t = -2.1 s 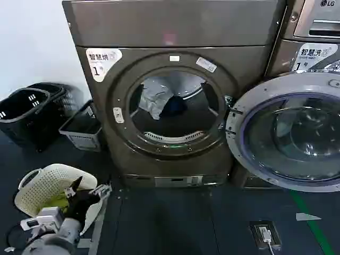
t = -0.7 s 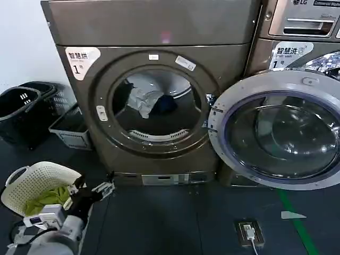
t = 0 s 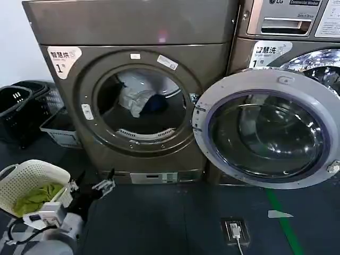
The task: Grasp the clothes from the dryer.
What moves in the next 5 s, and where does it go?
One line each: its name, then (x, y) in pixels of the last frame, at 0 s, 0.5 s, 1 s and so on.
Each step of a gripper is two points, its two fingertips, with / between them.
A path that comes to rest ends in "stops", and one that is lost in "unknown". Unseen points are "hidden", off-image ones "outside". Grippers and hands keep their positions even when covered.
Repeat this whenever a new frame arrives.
light grey garment: (135, 100) (129, 99) (128, 101) (127, 103) (127, 107) (125, 111) (123, 114) (121, 118) (116, 124) (111, 133) hidden
robot's left gripper: (91, 164)/(113, 163) (93, 160)/(115, 160) (98, 158)/(120, 159) (99, 157)/(120, 158) (100, 156)/(121, 157) (99, 155)/(121, 156) (100, 155)/(121, 156) (99, 154)/(120, 155) (99, 153)/(120, 155) (101, 154)/(122, 155) (103, 154)/(123, 156)

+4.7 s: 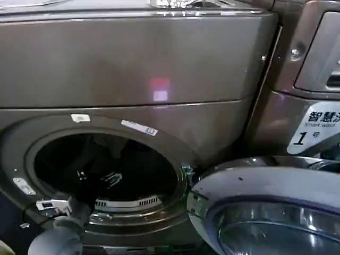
robot's left gripper: (102, 154)/(123, 155) (104, 155)/(125, 157) (112, 151)/(132, 152) (122, 130)/(140, 131) (128, 112)/(144, 112) (135, 104)/(150, 104) (143, 109)/(157, 111) (158, 118)/(168, 126) (161, 128)/(166, 140) (153, 134)/(155, 148) (141, 147)/(140, 160)

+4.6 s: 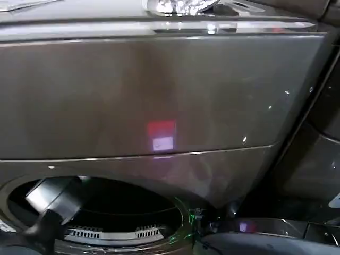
robot's left gripper: (150, 137)/(151, 150) (138, 149)/(137, 162) (129, 161)/(129, 161) (128, 160)/(128, 160) (139, 155)/(139, 155) (151, 136)/(151, 136) (148, 116)/(148, 116) (141, 107)/(141, 107) (141, 104)/(141, 104) stops

